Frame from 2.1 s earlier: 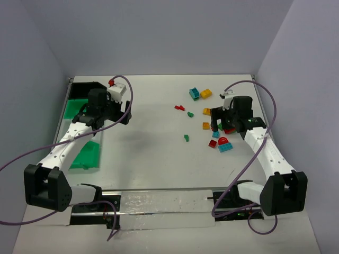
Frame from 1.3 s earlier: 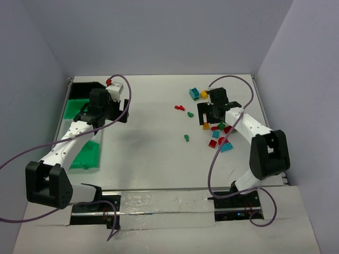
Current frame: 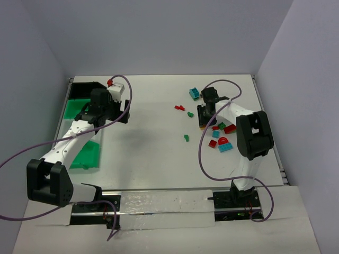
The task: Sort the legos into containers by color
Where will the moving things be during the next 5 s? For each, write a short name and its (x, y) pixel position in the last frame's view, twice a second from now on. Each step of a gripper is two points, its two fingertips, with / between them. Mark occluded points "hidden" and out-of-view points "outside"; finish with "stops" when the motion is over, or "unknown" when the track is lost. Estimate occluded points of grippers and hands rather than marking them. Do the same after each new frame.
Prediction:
small yellow square brick: (203, 126) (192, 123) (171, 105) (160, 107) (160, 108) (153, 108) hidden hidden (93, 93) (95, 98) (95, 98)
robot's left gripper: (113, 111)/(129, 115) (122, 111)/(136, 117) (144, 104)/(152, 110) (155, 104)/(162, 114) (160, 107)/(162, 112) (152, 106)/(155, 110) (96, 81)/(102, 81) (90, 86)/(96, 86) (84, 86)/(94, 85) (83, 81)/(96, 81) (88, 76)/(102, 76)
robot's right gripper: (200, 127)/(206, 126) (191, 124)/(197, 125) (171, 103)/(173, 106) (161, 105)/(161, 109) (160, 107)/(160, 111) (163, 101)/(164, 113) (186, 93)/(198, 95) (204, 107)/(218, 100) (209, 114)/(220, 105) (210, 115)/(217, 104) (208, 115)/(213, 105)

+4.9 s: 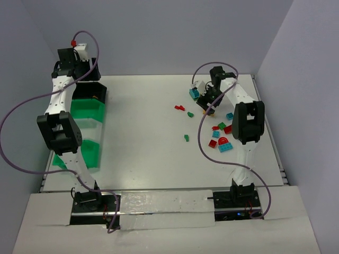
long yellow brick: (209, 112) (209, 112) (200, 111) (163, 118) (157, 120) (157, 121) (141, 109) hidden hidden (90, 92) (91, 93)
robot's left gripper: (86, 76)/(100, 76) (93, 80)/(106, 80) (103, 88)/(114, 89) (140, 104)/(144, 110) (151, 113)/(152, 120) (156, 117)/(156, 122) (148, 112)/(149, 115) (97, 75)/(103, 76) (86, 80)/(92, 80) (82, 86)/(92, 85) (85, 86)/(101, 85)
robot's right gripper: (208, 115)/(214, 104) (208, 117)/(211, 109) (202, 116)/(204, 112) (162, 119)/(162, 114) (158, 123)/(157, 119) (157, 124)/(157, 120) (158, 126)/(159, 116) (179, 102)/(190, 96) (192, 90)/(208, 89) (196, 88)/(212, 85) (202, 94)/(217, 90)

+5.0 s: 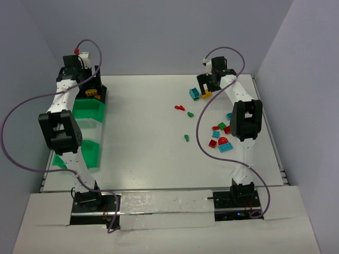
rounded yellow brick: (206, 94) (206, 94) (206, 94) (206, 94) (206, 94) (205, 95) (203, 94) (181, 89) (161, 95) (156, 97) (156, 96)
robot's left gripper: (85, 84)/(101, 84) (91, 81)/(106, 81) (92, 80)/(107, 80) (92, 80)/(107, 80) (92, 79)/(107, 79) (92, 81)/(107, 81) (97, 81)/(111, 84) (129, 91)/(137, 100) (149, 96)/(155, 107) (152, 95)/(159, 106) (155, 97)/(158, 102)
robot's right gripper: (203, 94)/(217, 89) (201, 95)/(214, 90) (200, 94)/(213, 88) (202, 99)/(214, 92) (201, 99)/(211, 91) (201, 100)/(209, 94) (198, 95)/(207, 91) (176, 89)/(181, 93) (157, 92)/(157, 99) (153, 94)/(153, 102) (152, 93)/(152, 102)

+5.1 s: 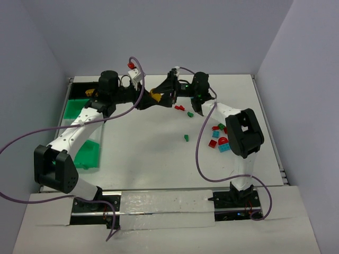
rounded yellow brick: (156, 95) (106, 81) hidden hidden (83, 91) (87, 94) (88, 95) (88, 95) (88, 95) (88, 95) hidden
robot's left gripper: (155, 97)/(158, 102) (102, 87)/(108, 87) (77, 83)/(84, 82) (78, 89)/(85, 88) (78, 91)/(85, 90) (72, 81)/(86, 80) (90, 81)/(101, 82) (111, 91)/(119, 93) (113, 91)/(122, 94) (114, 91)/(122, 93) (116, 96)/(123, 96)
robot's right gripper: (152, 92)/(152, 103) (167, 85)/(169, 95) (182, 88)/(194, 89) (189, 95)/(203, 93) (189, 95)/(203, 93) (190, 96)/(205, 94) (194, 101)/(203, 98) (182, 107)/(188, 103) (181, 108)/(185, 104) (181, 112)/(185, 109) (183, 114)/(183, 113)

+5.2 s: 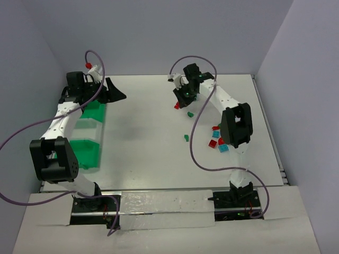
small red brick: (178, 104) (154, 105) (144, 105) (139, 106) (129, 107) (97, 104) hidden hidden hidden hidden hidden
robot's left gripper: (118, 97)/(126, 96) (132, 106)/(138, 102) (138, 105)/(141, 101) (142, 106)/(144, 104) (127, 103)/(128, 102) (88, 104)/(90, 104) (80, 103)/(91, 102) (136, 90)/(145, 92) (164, 99)/(173, 102) (173, 103)/(181, 106) (174, 106)/(181, 109)
robot's right gripper: (180, 108)/(181, 107) (153, 108)/(154, 107) (147, 110)/(147, 109) (144, 110)/(145, 109) (140, 115)/(148, 102) (151, 118)/(161, 107) (164, 111)/(175, 102) (188, 105)/(201, 100) (199, 106)/(213, 102) stops

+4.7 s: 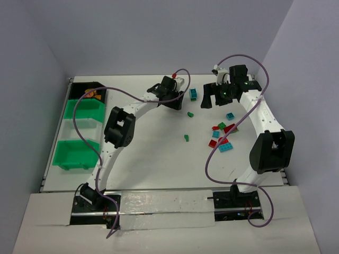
tiny red brick: hidden hidden hidden hidden hidden (90, 105) (96, 115) (95, 117) stops
robot's left gripper: (173, 106)/(181, 108) (174, 106)/(180, 108) (176, 106)/(179, 108) (161, 108)/(165, 109) (101, 90)/(105, 89) (85, 103)/(90, 102) (78, 108)/(90, 106) (85, 100)/(98, 100) (103, 101)/(114, 102) stops
robot's right gripper: (202, 106)/(215, 103) (201, 106)/(215, 103) (201, 106)/(215, 103) (202, 110)/(216, 107) (204, 112)/(218, 109) (205, 114)/(220, 110) (209, 116)/(224, 112) (222, 121)/(234, 113) (233, 128)/(234, 115) (234, 133)/(233, 121) (231, 135)/(229, 123)

